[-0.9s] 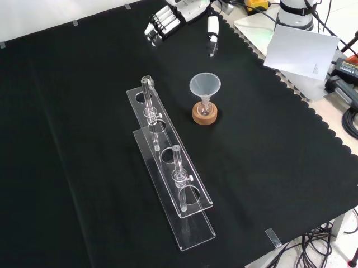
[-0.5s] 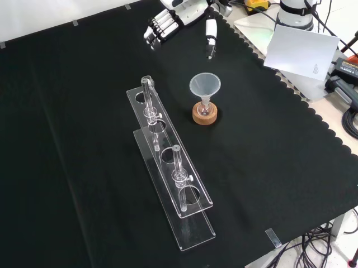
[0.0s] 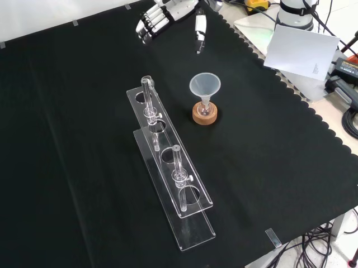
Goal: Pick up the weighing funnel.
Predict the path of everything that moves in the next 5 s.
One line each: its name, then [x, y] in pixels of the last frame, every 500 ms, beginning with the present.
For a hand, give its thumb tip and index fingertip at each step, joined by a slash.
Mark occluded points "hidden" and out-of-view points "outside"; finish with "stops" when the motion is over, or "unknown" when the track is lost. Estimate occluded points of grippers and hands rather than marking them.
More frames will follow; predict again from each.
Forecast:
white five-fingered robot hand: [198, 54]/[146, 44] [188, 55]/[139, 50] [176, 59]/[133, 59] [162, 64]/[127, 70] [165, 70]/[132, 75] [168, 75]/[136, 79] [167, 76]/[137, 78] [165, 77]/[137, 78] [163, 79]/[135, 82] [162, 84]/[135, 86] [161, 85]/[137, 86]

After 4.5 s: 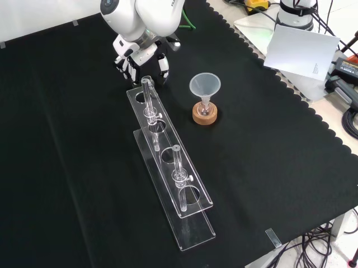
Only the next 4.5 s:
small glass weighing funnel: [150, 85] [150, 85] [150, 85] [150, 85] [150, 84] [148, 82] [147, 78] [145, 74] [143, 68] [143, 63]
white five-fingered robot hand: [162, 84]/[135, 86] [161, 85]/[137, 86] [160, 86]/[138, 86] [159, 86]/[139, 85] [158, 85]/[140, 85] [156, 85]/[140, 82] [155, 81]/[139, 77] [154, 77]/[138, 71] [153, 70]/[137, 64] [153, 65]/[136, 59]

